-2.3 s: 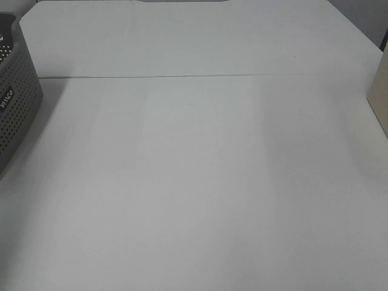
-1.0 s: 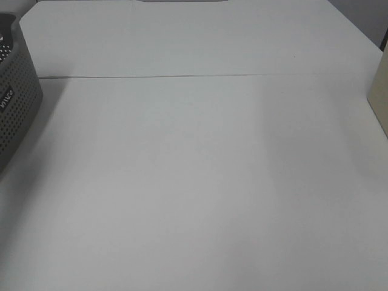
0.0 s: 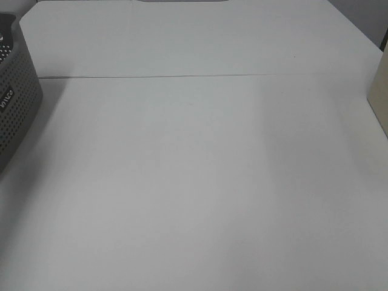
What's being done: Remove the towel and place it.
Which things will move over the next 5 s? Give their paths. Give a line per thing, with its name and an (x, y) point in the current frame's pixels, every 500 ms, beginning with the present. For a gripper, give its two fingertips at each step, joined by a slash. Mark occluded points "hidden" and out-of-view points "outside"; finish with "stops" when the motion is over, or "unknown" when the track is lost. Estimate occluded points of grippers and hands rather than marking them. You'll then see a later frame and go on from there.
dark navy towel: hidden hidden hidden hidden (13, 25) (23, 27) (28, 34) stops
right gripper: outside outside outside outside outside outside outside outside (172, 135)/(210, 164) (102, 128)/(126, 145) (58, 119)/(79, 132)

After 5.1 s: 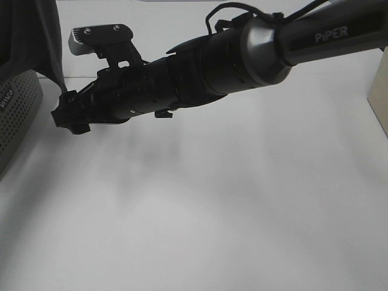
dark navy towel: (28, 36) (28, 36) (28, 36) (28, 36) (35, 34) (50, 29) (64, 24) (38, 20) (92, 33) (178, 48) (180, 43)
right gripper: (53, 118)/(73, 131) (39, 112)/(59, 125) (34, 111)/(58, 120) (34, 112)/(54, 114) outside outside outside outside outside outside outside

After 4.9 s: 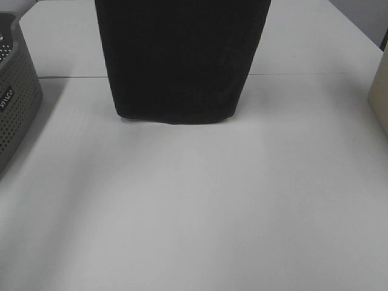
dark navy towel: (181, 44) (177, 39) (165, 34) (183, 31) (182, 29) (192, 32) (190, 32) (184, 33) (188, 41) (194, 49) (198, 59)

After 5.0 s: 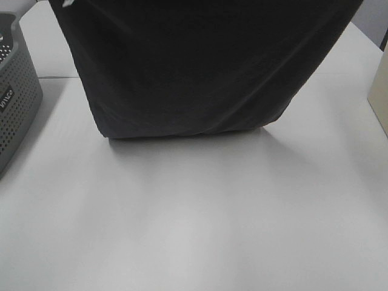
dark navy towel: (198, 59) (202, 119) (199, 165) (202, 189) (203, 202) (199, 206) (195, 209) (192, 211) stops
left gripper: outside (69, 114)/(68, 106) (68, 149)/(67, 140) (97, 232)/(95, 224) outside outside outside outside outside outside (104, 103)/(48, 80)
right gripper: outside outside (365, 206)/(368, 197) outside outside outside outside outside outside outside (314, 217)/(336, 173)

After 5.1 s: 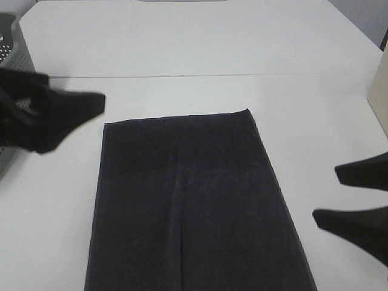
left gripper: (104, 103)/(48, 80) outside outside outside outside (82, 82)/(117, 72) (88, 103)/(122, 94) (91, 122)/(124, 114) (95, 131)/(126, 123) (108, 128)/(135, 119) (110, 127)/(134, 121)
right gripper: (314, 217)/(336, 173) (344, 141)/(384, 114) outside (271, 37)/(314, 34) (270, 56)/(306, 54) (268, 75)/(297, 73) (270, 80)/(294, 82) (262, 97)/(284, 100) (251, 105)/(271, 108) (245, 110)/(261, 113) (240, 114)/(252, 117)

